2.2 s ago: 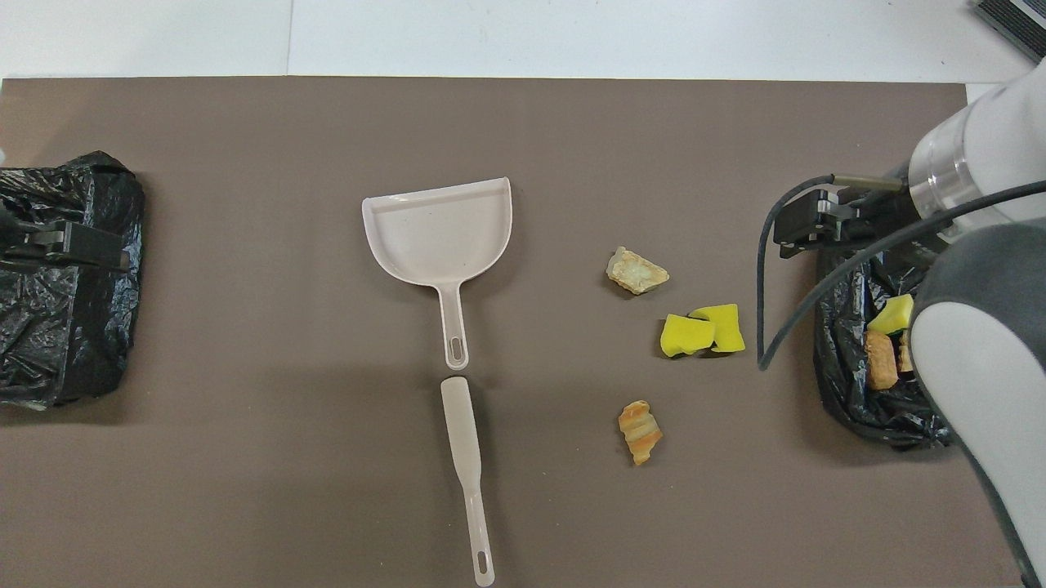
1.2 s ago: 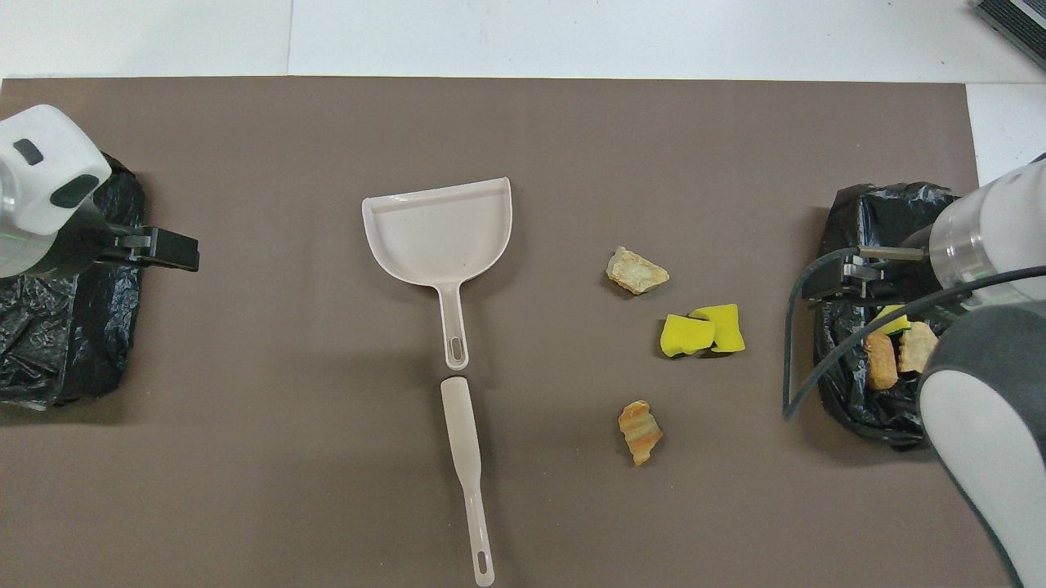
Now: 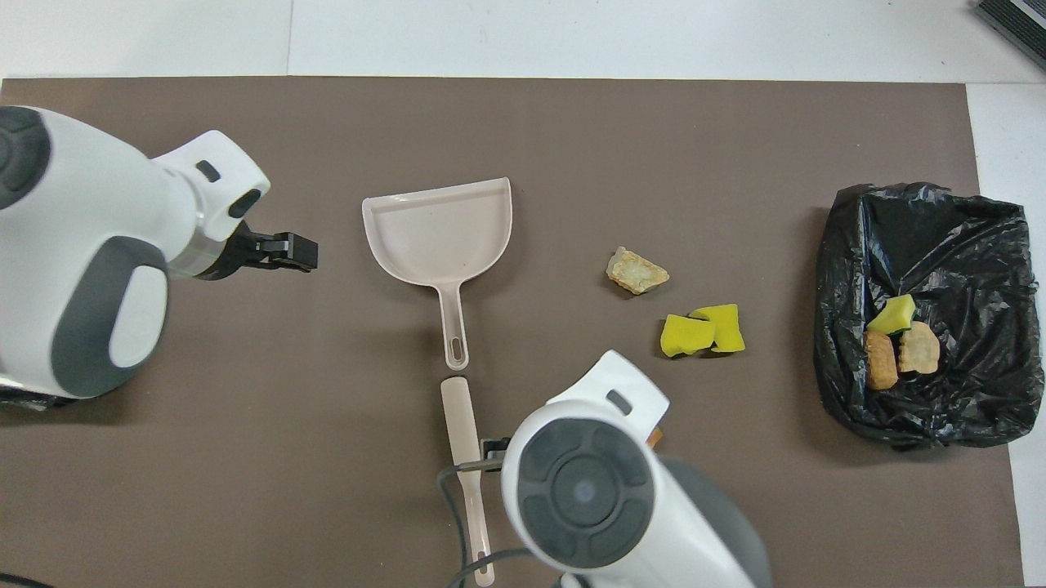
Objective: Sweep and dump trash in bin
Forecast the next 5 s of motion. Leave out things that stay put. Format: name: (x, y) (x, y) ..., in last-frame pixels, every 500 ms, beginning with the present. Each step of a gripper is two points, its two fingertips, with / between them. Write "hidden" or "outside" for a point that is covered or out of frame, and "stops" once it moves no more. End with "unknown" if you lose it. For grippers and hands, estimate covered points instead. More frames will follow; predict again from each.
beige dustpan: (441, 250) (441, 250) (441, 250) (441, 250) (440, 247) (419, 226) (328, 155) (294, 183) (291, 225) (294, 238) (297, 247)
beige hand brush: (467, 474) (467, 474) (467, 474) (467, 474) (467, 474) (471, 471) (488, 457) (481, 457) (476, 456) (472, 458) (467, 461)
robot's left gripper: (302, 261)/(229, 261) (427, 270)/(364, 272) (488, 310)/(427, 314) (476, 322)/(428, 326) (461, 324)/(441, 326) (411, 281)/(390, 281) (289, 236)/(269, 229) (217, 257)/(202, 243) (201, 293)/(190, 276) (203, 302)/(193, 284) (204, 303)/(194, 285)
robot's right gripper: (599, 441)/(520, 445) (547, 513)/(477, 517) (515, 554)/(451, 562) (508, 545)/(451, 555) (491, 529)/(466, 533) (488, 522)/(476, 524) (501, 508)/(494, 508) (486, 508)/(480, 509) (482, 506)/(476, 508) (489, 507)/(474, 512) (496, 504)/(464, 515)

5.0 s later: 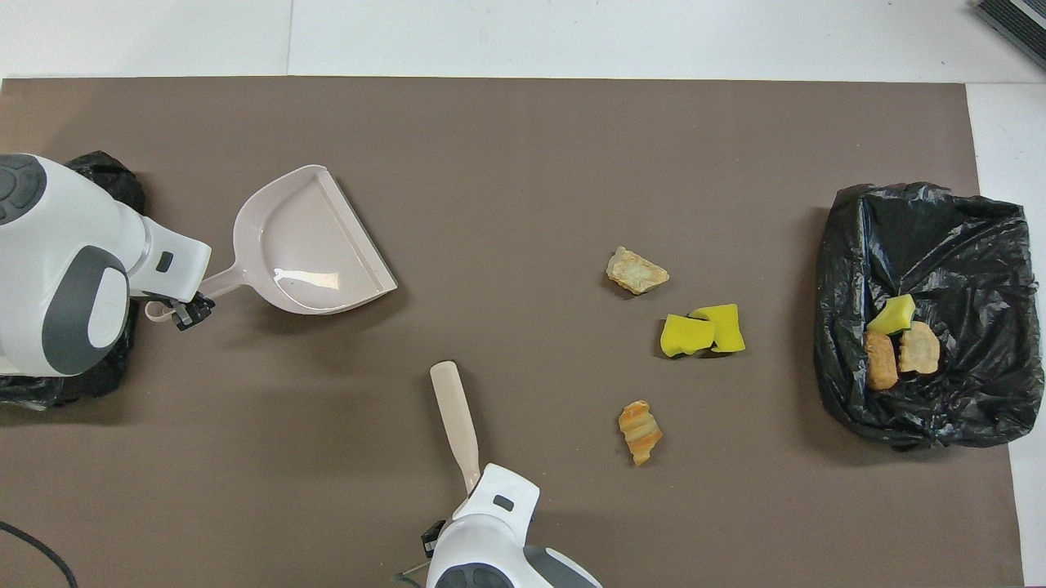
beige dustpan: (297, 247) (297, 247) (296, 245) (299, 246) (307, 260) (325, 294) (364, 313) (400, 313) stops
beige hand brush: (467, 461) (461, 467) (518, 462) (630, 465) (665, 477) (633, 462) (600, 401) (611, 348) (689, 331) (747, 332) (765, 343)
orange striped bread piece: (639, 431) (639, 431) (639, 431) (639, 431) (639, 431) (626, 413) (587, 356) (565, 319) stops
robot's left gripper: (204, 303)/(195, 285) (203, 303)/(194, 285) (201, 303)/(192, 285) (204, 295)/(196, 276) (209, 296)/(205, 275) (226, 326)/(224, 305) (292, 353)/(287, 333) (314, 357)/(307, 338) (313, 356)/(306, 336) (315, 356)/(309, 336) (321, 358)/(315, 338)
robot's right gripper: (496, 504)/(464, 515) (489, 505)/(470, 512) (524, 508)/(505, 511) (638, 532)/(618, 526) (666, 540)/(648, 530) (615, 508)/(600, 498) (570, 416)/(555, 406) (595, 390)/(577, 384) (696, 374)/(676, 372) (784, 387)/(765, 390) (816, 402)/(797, 404)

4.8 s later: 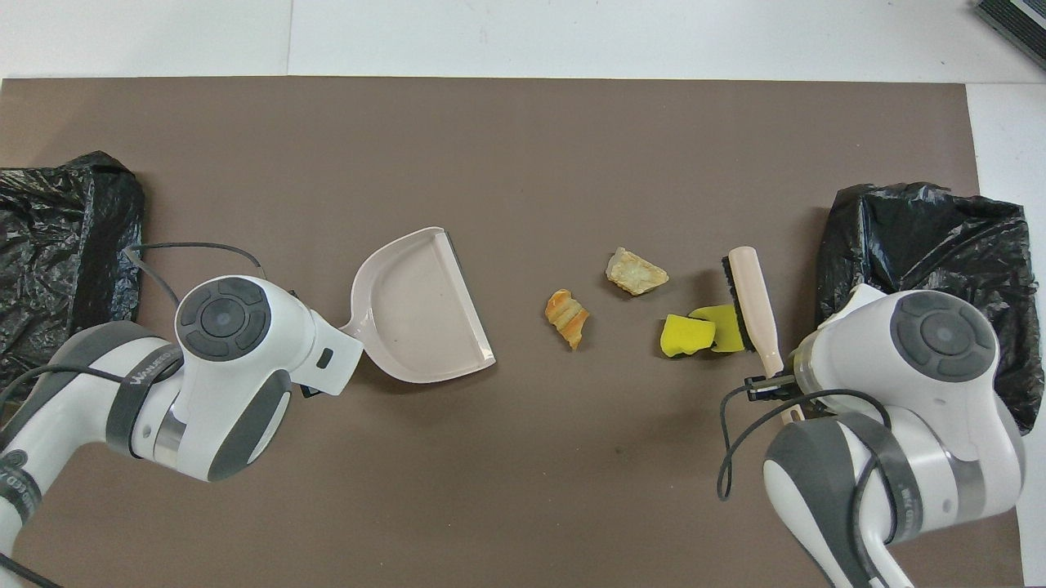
beige dustpan: (404, 314) (411, 316) (417, 321) (434, 338) (438, 337) (438, 333) (435, 324) (428, 323) stops
beige hand brush: (767, 336) (752, 353) (653, 355) (591, 369) (531, 418) (513, 427) (576, 328) (657, 275) (573, 312) (522, 336) (514, 343)
orange striped bread piece: (565, 319) (565, 319) (564, 318) (525, 301) (519, 298) (518, 297) (515, 293) (513, 293) (485, 301) (434, 298) (421, 298)
pale bread chunk: (636, 273) (633, 272) (608, 268) (574, 261) (577, 261) (577, 261) (577, 261) (574, 263) (529, 284) (476, 305) (467, 312)
yellow sponge piece: (686, 335) (678, 336) (591, 351) (531, 342) (470, 363) (446, 358) (445, 351) (440, 351) (438, 354) (409, 348) (401, 344)
yellow sponge piece: (721, 327) (711, 327) (614, 328) (563, 333) (495, 365) (469, 369) (474, 353) (467, 353) (467, 354) (437, 337) (431, 337)
robot's left gripper: (321, 357)/(314, 338) (323, 358)/(316, 338) (328, 361)/(322, 341) (345, 378)/(339, 358) (349, 376)/(344, 355) (351, 369)/(346, 348) (347, 364)/(341, 344) (340, 370)/(332, 350) (340, 373)/(332, 353) (346, 367)/(338, 347) (345, 358)/(339, 338)
robot's right gripper: (816, 398)/(797, 401) (771, 403)/(753, 406) (666, 409)/(649, 409) (596, 421)/(579, 418) (542, 466)/(524, 466) (529, 470)/(510, 472) (595, 376)/(577, 378) (681, 315)/(664, 320) (601, 353)/(585, 360) (537, 393)/(520, 398) (536, 396)/(519, 401)

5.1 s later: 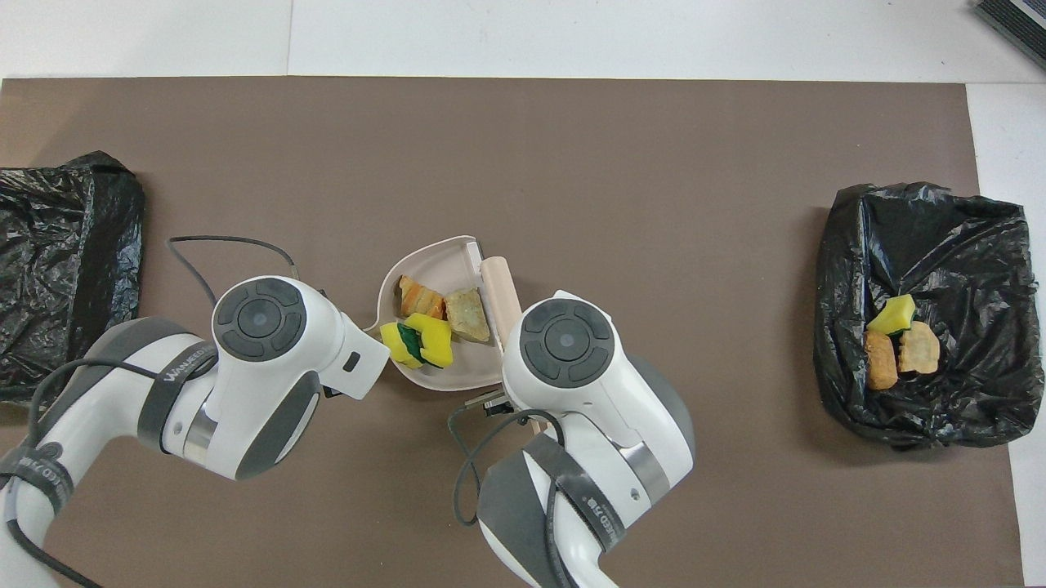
beige dustpan: (425, 320) (413, 307) (350, 260) (264, 238) (168, 251) (30, 294) (3, 282) (2, 265) hidden hidden (79, 238)
beige hand brush: (515, 343) (544, 340) (578, 378) (514, 470) (485, 493) (456, 524) (464, 525) (472, 518) stops
orange striped bread piece: (420, 299) (406, 288) (340, 242) (259, 217) (162, 226) (31, 263) hidden hidden (11, 225) hidden hidden
pale bread chunk: (467, 314) (453, 303) (384, 255) (304, 232) (209, 246) (62, 288) (0, 274) (17, 250) (58, 248) hidden hidden
yellow sponge piece: (400, 343) (383, 331) (307, 290) (216, 273) (118, 282) (0, 314) hidden hidden hidden hidden hidden
yellow sponge piece: (431, 338) (417, 327) (346, 285) (261, 267) (162, 281) (26, 322) hidden hidden (18, 286) hidden hidden
robot's left gripper: (338, 355)/(333, 335) (305, 330)/(300, 310) (251, 306)/(247, 284) (156, 287)/(153, 264) outside outside outside outside outside outside outside
robot's right gripper: (544, 396)/(526, 401) (599, 384)/(579, 386) (593, 431)/(573, 432) (528, 536)/(507, 537) (484, 568)/(464, 569) (474, 586)/(455, 586) (476, 580)/(457, 580) (488, 568)/(455, 568) (497, 537)/(435, 534) (582, 462)/(510, 451) (744, 365)/(660, 353)

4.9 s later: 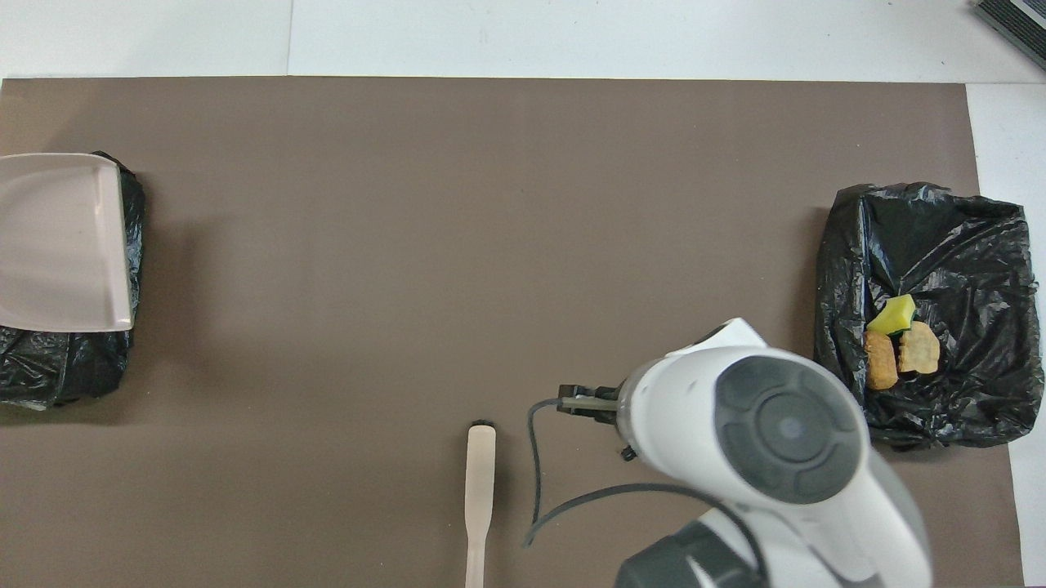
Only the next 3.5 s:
beige dustpan: (36, 245) (252, 213) (395, 206) (482, 237) stops
robot's left gripper: outside (159, 280)/(144, 262) (352, 289)/(332, 280) (484, 316)/(464, 315) (487, 268)/(432, 281) (384, 223)/(320, 235) (252, 210)/(182, 214) (142, 242)/(61, 239)
robot's right gripper: (703, 389)/(621, 376) (838, 310)/(745, 303) (897, 267)/(801, 263) (934, 271)/(841, 268) (944, 268)/(853, 269) (948, 268)/(856, 269) (947, 268)/(856, 269) (927, 291)/(835, 290)

